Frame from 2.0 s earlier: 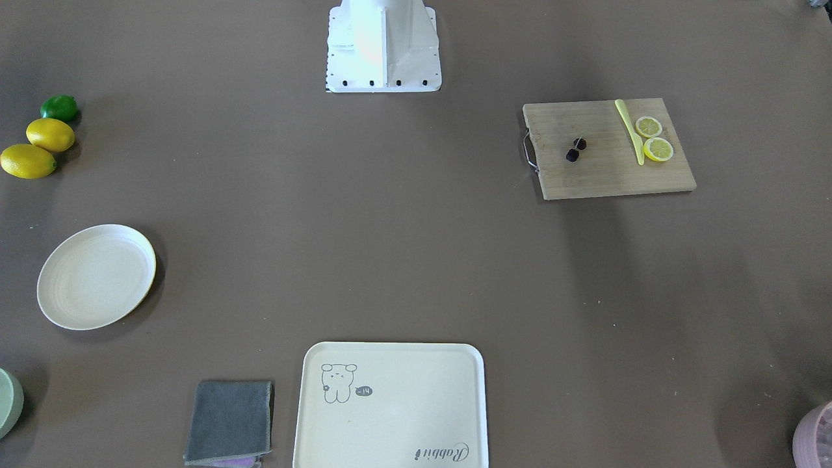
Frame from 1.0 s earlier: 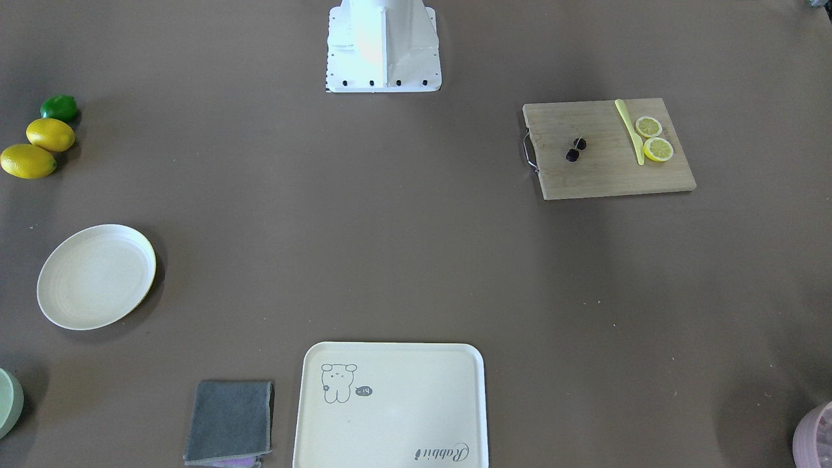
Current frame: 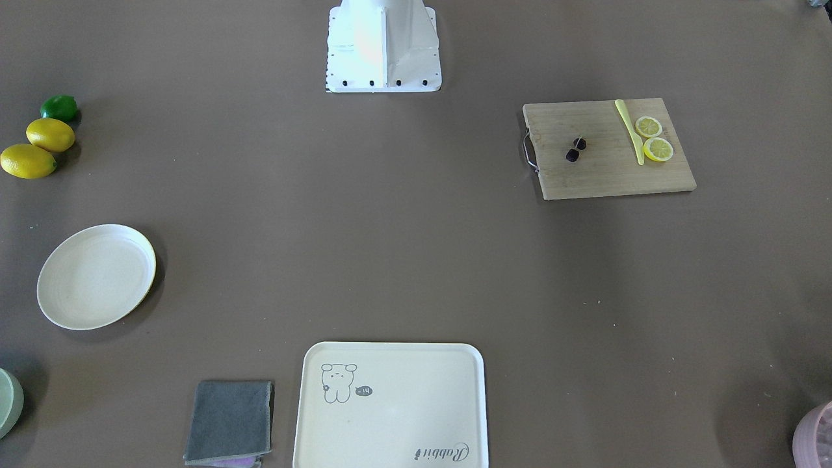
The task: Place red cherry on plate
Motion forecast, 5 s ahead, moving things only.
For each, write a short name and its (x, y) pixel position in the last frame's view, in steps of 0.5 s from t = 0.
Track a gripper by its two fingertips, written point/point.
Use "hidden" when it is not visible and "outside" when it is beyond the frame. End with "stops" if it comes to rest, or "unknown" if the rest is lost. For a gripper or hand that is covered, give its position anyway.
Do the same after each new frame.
round white plate: (96, 277) (96, 277) (95, 276) (94, 276) (110, 272) (208, 252) (305, 231) (377, 214) (413, 202) stops
robot's right gripper: outside outside (23, 268)/outside (59, 275)/(25, 276) (53, 274)/(50, 274) (115, 283)/(113, 283) (241, 245)/(239, 245) (344, 197)/(342, 197) (369, 193)/(367, 193) (380, 199)/(355, 199) (291, 240)/(242, 242)

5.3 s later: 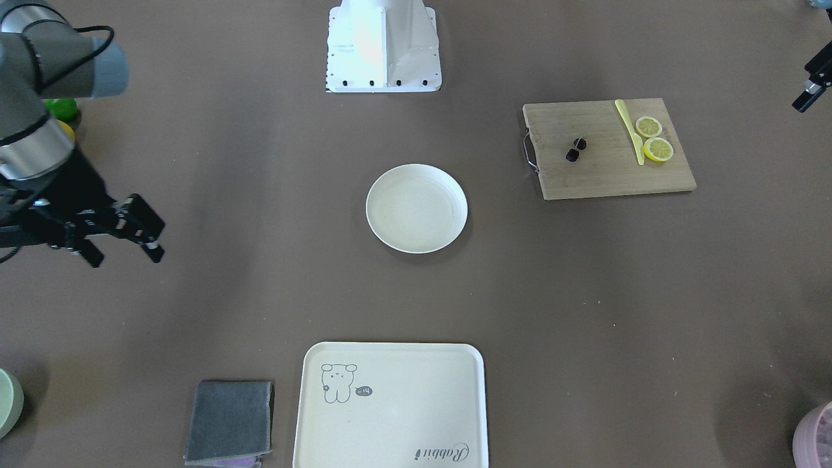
pair of dark red cherries: (576, 149) (576, 149) (576, 149) (576, 149) (576, 149) (576, 149) (575, 146) (548, 155) (488, 181) (429, 206) (408, 218)
robot's left gripper: outside/(801, 107) (765, 140)/(716, 129) (682, 138)/(637, 129) (637, 132)/(598, 123) (607, 142)/(575, 134) (594, 138)/(572, 133) (586, 134)/(585, 134) (570, 128)/(569, 127) (496, 158)/(495, 158) (425, 192)/(425, 192) (429, 203)/(408, 200)
robot's right gripper: (164, 259)/(107, 264) outside outside outside outside outside outside outside outside stops

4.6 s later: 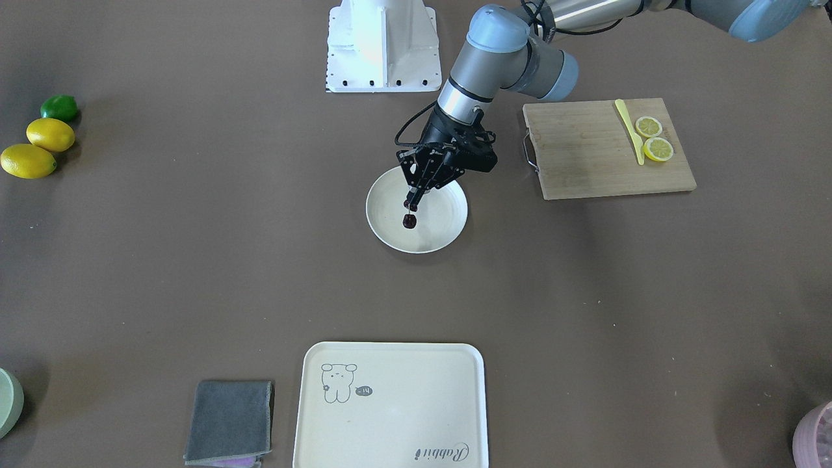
robot's left gripper: (418, 197)/(417, 197) (435, 201)/(406, 197) (492, 178)/(443, 175) (688, 184)/(629, 177) outside/(811, 144) outside outside outside stops

